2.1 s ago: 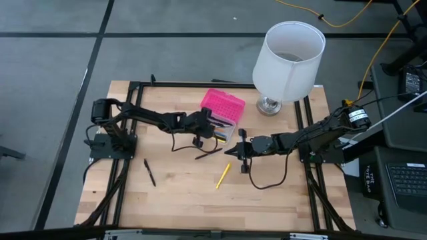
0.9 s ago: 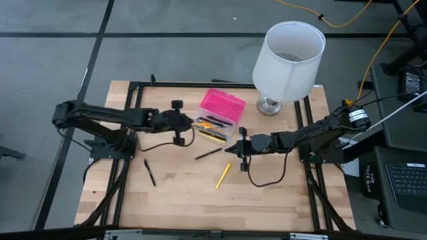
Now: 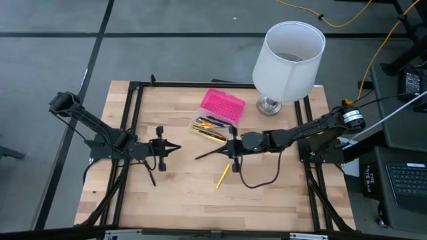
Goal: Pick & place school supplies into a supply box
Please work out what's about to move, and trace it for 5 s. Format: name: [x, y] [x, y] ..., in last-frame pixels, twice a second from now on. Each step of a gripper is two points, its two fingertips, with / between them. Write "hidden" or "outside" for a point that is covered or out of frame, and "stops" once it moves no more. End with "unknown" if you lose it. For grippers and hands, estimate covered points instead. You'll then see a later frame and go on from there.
dark gray pen: [208, 154] [208, 154] [208, 154] [208, 154] [208, 154] [209, 155] [209, 155] [212, 159] [216, 148] [219, 141] [221, 136]
robot's right gripper: [216, 152]/[216, 151] [211, 154]/[210, 151] [207, 154]/[206, 148] [210, 155]/[209, 150] [211, 156]/[210, 151] [211, 158]/[210, 154] [213, 160]/[212, 159] [212, 162]/[212, 161] [218, 149]/[217, 148] [219, 143]/[219, 141] [221, 140]/[221, 139]

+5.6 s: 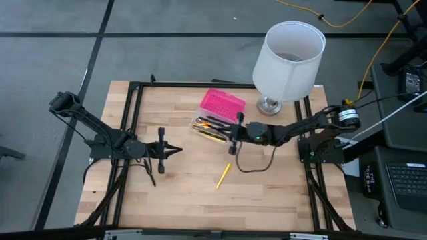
dark gray pen: [223, 130] [216, 125] [214, 126] stops
robot's left gripper: [183, 149]/[183, 149] [183, 149]/[183, 150] [183, 149]/[183, 150] [183, 149]/[183, 150] [183, 151]/[183, 151] [183, 156]/[183, 156] [185, 168]/[185, 169] [164, 174]/[164, 174] [147, 178]/[147, 178] [147, 174]/[148, 174] [144, 171]/[148, 171]
robot's right gripper: [218, 132]/[219, 131] [211, 127]/[211, 126] [210, 131]/[210, 130] [211, 130]/[212, 127] [211, 127]/[212, 124] [215, 135]/[215, 135] [210, 135]/[210, 135] [202, 141]/[202, 140] [205, 135]/[205, 133] stops

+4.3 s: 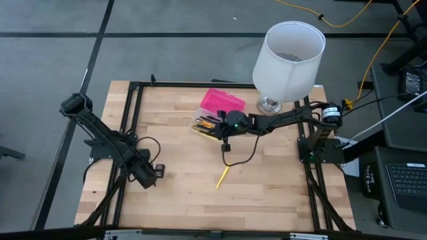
black pen: [150, 173] [150, 173] hidden hidden hidden hidden hidden [191, 163] [195, 158] [200, 153] [206, 138]
robot's left gripper: [149, 176]/[150, 176] [145, 172]/[147, 172] [145, 171]/[151, 171] [149, 174]/[154, 174] [153, 171]/[154, 171] [161, 167]/[161, 167] [176, 161]/[176, 161] [190, 163]/[190, 163] [198, 160]/[198, 161] [205, 155]/[205, 156] [208, 140]/[208, 141]
robot's right gripper: [208, 135]/[208, 133] [208, 135]/[208, 134] [208, 135]/[208, 134] [209, 135]/[208, 134] [209, 137]/[208, 136] [211, 138]/[211, 136] [217, 136]/[217, 136] [219, 137]/[219, 136] [224, 143]/[224, 143] [225, 147]/[225, 146] [225, 149]/[225, 149]

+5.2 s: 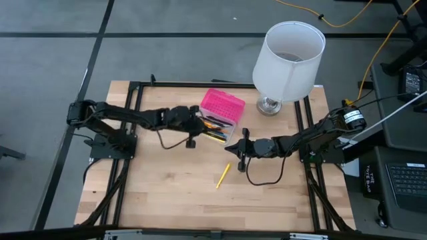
black pen: [209, 129] [215, 122] stops
robot's left gripper: [209, 130]/[209, 131] [211, 122]/[211, 123] [210, 116]/[209, 118] [211, 118]/[210, 120] [213, 118]/[213, 121] [206, 126]/[206, 127] [195, 133]/[195, 133] [193, 138]/[193, 138] stops
robot's right gripper: [225, 149]/[225, 149] [226, 145]/[226, 145] [227, 140]/[227, 139] [226, 148]/[226, 147] [226, 152]/[226, 152] [226, 152]/[226, 152] [223, 152]/[222, 150] [225, 163]/[224, 158] [223, 169]/[221, 162] [225, 178]/[222, 172] [226, 176]/[223, 170]

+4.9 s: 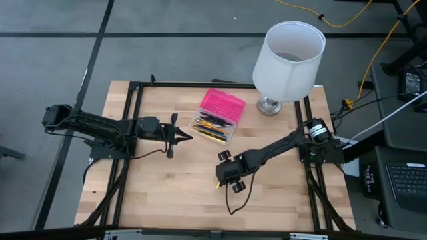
yellow pen: [223, 175] [222, 175] [223, 174] [223, 167] [225, 154] [230, 146] [231, 139] [224, 133] [217, 126] stops
robot's left gripper: [193, 138]/[193, 138] [193, 138]/[193, 138] [193, 138]/[193, 138] [193, 138]/[193, 138] [193, 138]/[193, 138] [193, 138]/[193, 138] [193, 138]/[193, 138] [192, 131]/[192, 131] [190, 127]/[190, 128] stops
robot's right gripper: [225, 177]/[223, 171] [226, 176]/[223, 170] [225, 174]/[225, 172] [226, 169]/[225, 168] [224, 156]/[224, 154] [227, 146]/[227, 144] [226, 140]/[226, 138] [220, 136]/[220, 134] [216, 128]/[217, 126] stops

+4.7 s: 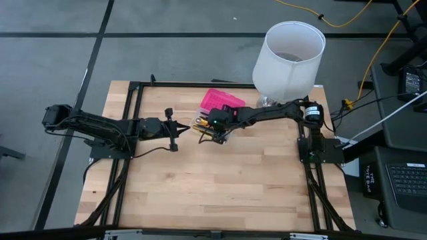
robot's right gripper: [216, 126]/[216, 125] [216, 127]/[217, 123] [223, 122]/[223, 120] [235, 128]/[236, 127] [235, 131]/[236, 130] [240, 125]/[240, 125] [243, 115]/[244, 115] [242, 114]/[245, 113] [243, 110]/[248, 109] [244, 112]/[249, 112] [241, 108]/[245, 108]

